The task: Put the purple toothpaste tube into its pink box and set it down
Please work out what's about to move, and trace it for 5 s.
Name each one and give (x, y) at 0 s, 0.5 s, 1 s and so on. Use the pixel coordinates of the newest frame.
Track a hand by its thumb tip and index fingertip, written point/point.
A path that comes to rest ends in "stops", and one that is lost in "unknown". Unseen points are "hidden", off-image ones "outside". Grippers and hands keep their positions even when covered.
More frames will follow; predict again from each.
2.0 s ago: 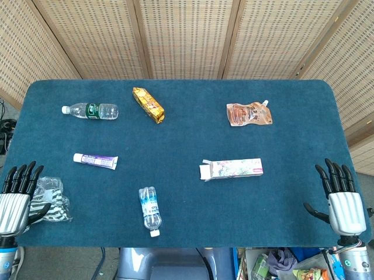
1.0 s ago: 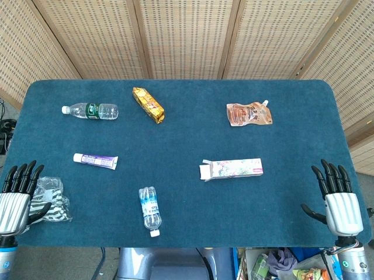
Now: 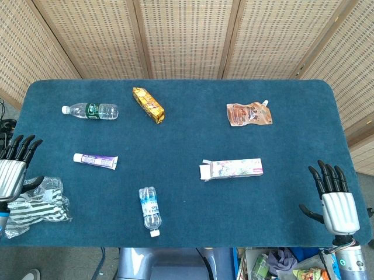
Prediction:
purple toothpaste tube: (96, 161) (96, 161) (96, 161) (96, 161) (96, 161) (96, 161) (99, 160) (102, 154) (103, 148) stops
left robot hand: (43, 177)/(41, 141) (46, 163)/(49, 140) (60, 159)/(64, 140) (68, 162)/(73, 144) (75, 165)/(81, 147) (81, 167)/(87, 150) (87, 165)/(92, 151) (90, 159)/(94, 147) (91, 154)/(92, 142) (89, 152)/(88, 140) (88, 153)/(86, 141)
right robot hand: (300, 205)/(309, 166) (298, 205)/(306, 167) (299, 205)/(307, 167) (299, 205)/(308, 166) (300, 205)/(309, 166) (301, 204)/(309, 166) (301, 203)/(310, 166) (301, 203)/(311, 165) (296, 201)/(305, 163) (274, 194)/(276, 154) (245, 189)/(238, 151)

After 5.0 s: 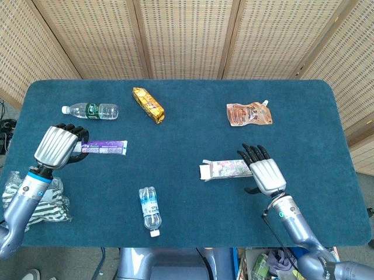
purple toothpaste tube: (100, 147) (102, 148) (103, 150) (105, 152) (107, 153) (120, 156) (144, 169) (153, 174) (156, 173) (154, 171) (160, 173)
pink floral toothpaste box: (233, 169) (233, 169) (233, 169) (233, 169) (231, 170) (222, 170) (214, 171) (213, 170) (212, 172) (211, 172) (209, 174)
left robot hand: (88, 153)/(86, 141) (89, 154)/(88, 142) (90, 155)/(89, 144) (92, 157)/(91, 145) (94, 157)/(92, 147) (107, 162)/(106, 150) (129, 174)/(129, 162) (140, 179)/(140, 168) (145, 178)/(144, 167) (144, 177)/(142, 165) (149, 178)/(148, 167)
right robot hand: (245, 189)/(238, 151) (236, 184)/(227, 149) (235, 183)/(230, 152) (233, 180)/(231, 156) (233, 180)/(233, 160) (224, 179)/(224, 159) (217, 181)/(217, 160) (215, 181)/(215, 160) (213, 183)/(214, 161) (212, 183)/(213, 161) (211, 185)/(211, 163)

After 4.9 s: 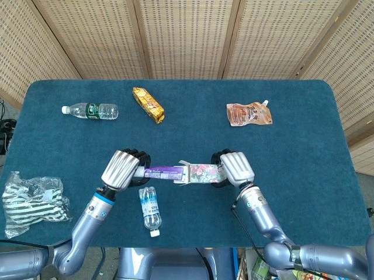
purple toothpaste tube: (159, 173) (164, 173) (172, 172) (182, 172) (187, 165) hidden hidden hidden hidden hidden hidden
pink floral toothpaste box: (210, 174) (206, 175) (200, 176) (198, 174) (201, 169) (207, 165) (228, 162) (261, 171) (282, 181) (274, 191) (273, 194)
left robot hand: (148, 178)/(147, 167) (154, 178)/(153, 167) (161, 178)/(161, 165) (168, 177)/(173, 158) (166, 174)/(180, 148) (154, 168)/(167, 140) (129, 170)/(136, 142) (106, 177)/(109, 150) (94, 181)/(93, 154) (89, 186)/(87, 159) (79, 191)/(75, 161)
right robot hand: (212, 184)/(212, 163) (207, 185)/(208, 164) (200, 187)/(202, 164) (197, 184)/(198, 161) (199, 179)/(202, 156) (207, 175)/(211, 153) (229, 172)/(234, 152) (261, 181)/(267, 163) (280, 190)/(286, 173) (273, 201)/(279, 178) (275, 202)/(281, 164)

